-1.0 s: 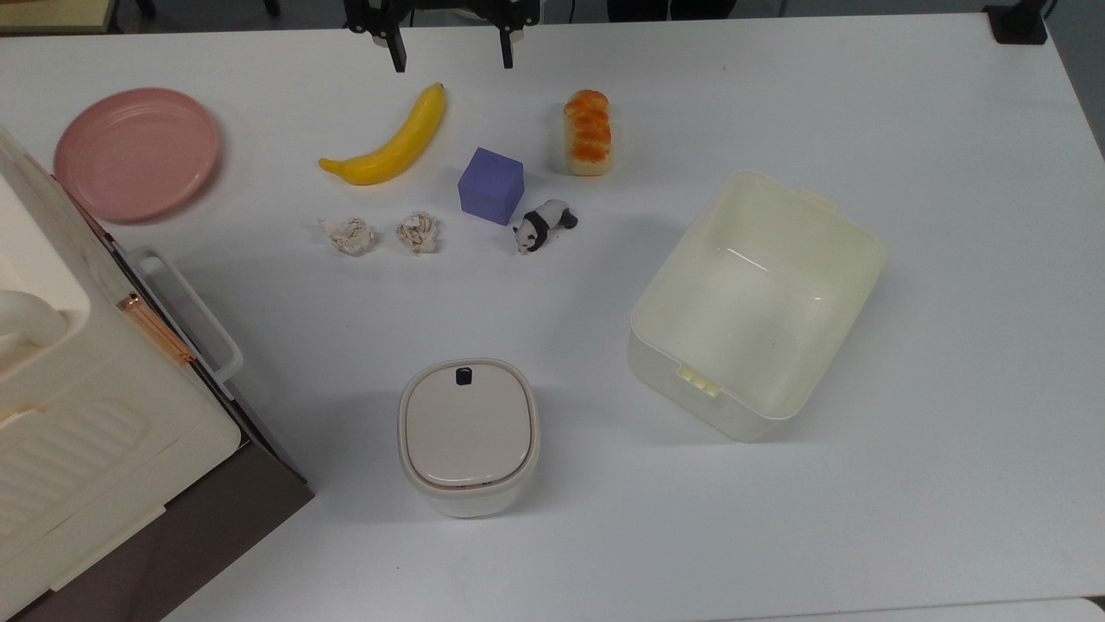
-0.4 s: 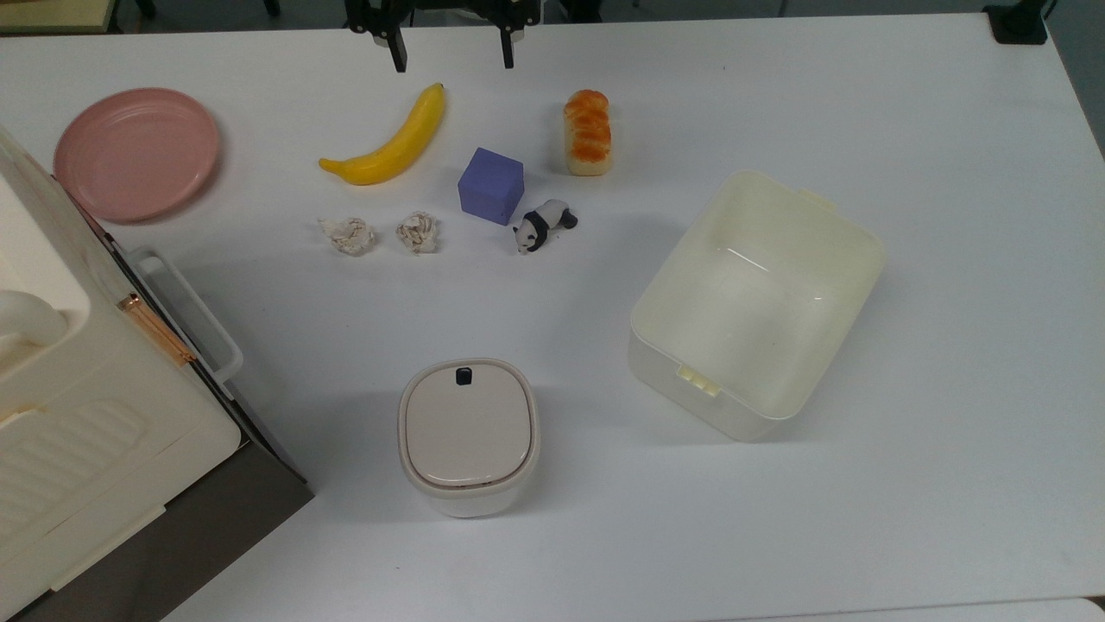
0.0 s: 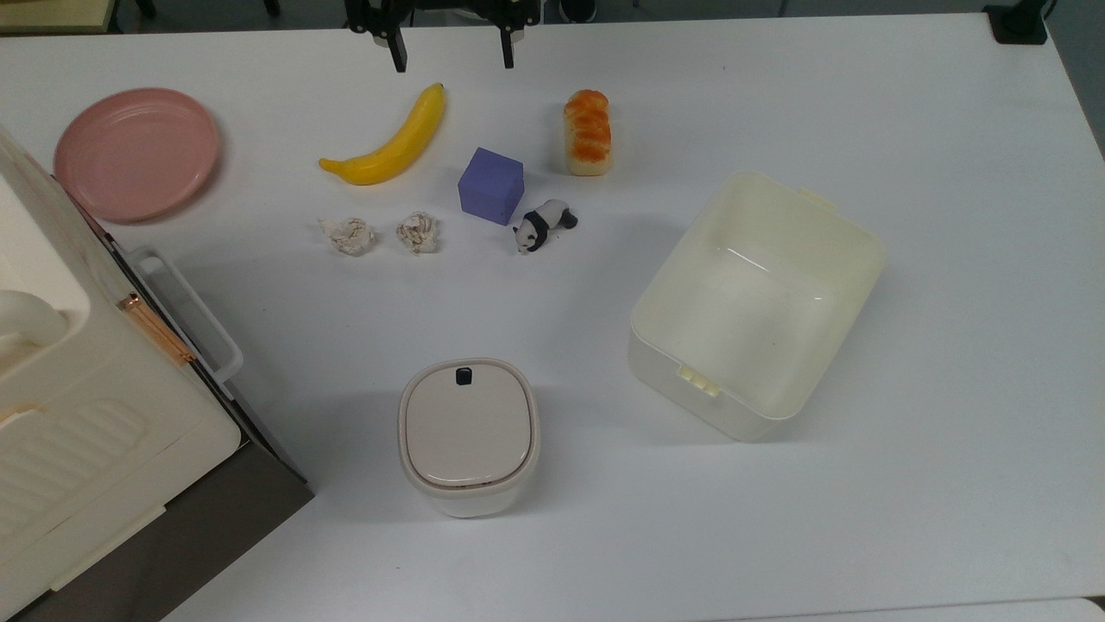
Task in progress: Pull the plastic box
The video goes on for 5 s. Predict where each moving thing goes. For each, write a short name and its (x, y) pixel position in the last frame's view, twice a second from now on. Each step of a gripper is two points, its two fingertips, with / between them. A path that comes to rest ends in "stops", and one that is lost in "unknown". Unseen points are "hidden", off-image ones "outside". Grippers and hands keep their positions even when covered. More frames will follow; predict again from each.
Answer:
translucent plastic box: (756, 306) (756, 306) (756, 306) (756, 306) (756, 306) (756, 306) (756, 306) (756, 306) (755, 305) (741, 297) (686, 286)
gripper: (409, 69)/(506, 65) (411, 70)/(508, 66) (429, 79)/(525, 69) (464, 87)/(558, 75) (525, 155)/(606, 123) (651, 237)/(699, 184) (700, 269)/(742, 213) (693, 294)/(727, 239) (676, 298)/(708, 243) (656, 290)/(688, 237) (594, 289)/(633, 239)

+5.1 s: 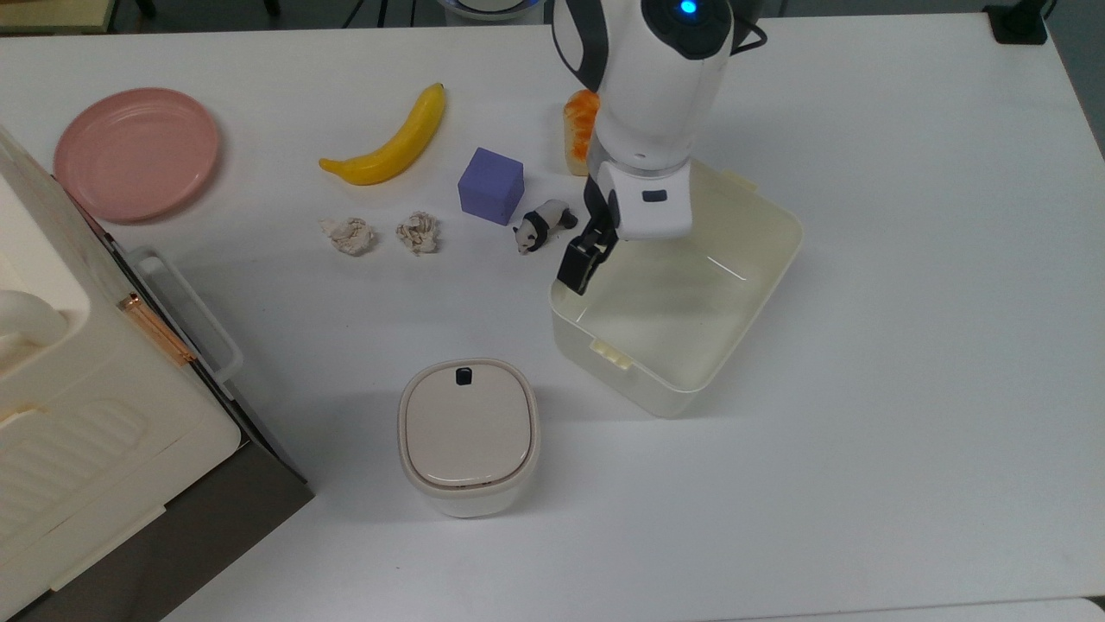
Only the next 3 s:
gripper: (582, 289)/(623, 240) (567, 276)/(609, 228) (579, 269)/(629, 223) (605, 223)/(686, 194) (426, 21)/(523, 29) (412, 18)/(507, 31) (408, 39)/(501, 51)

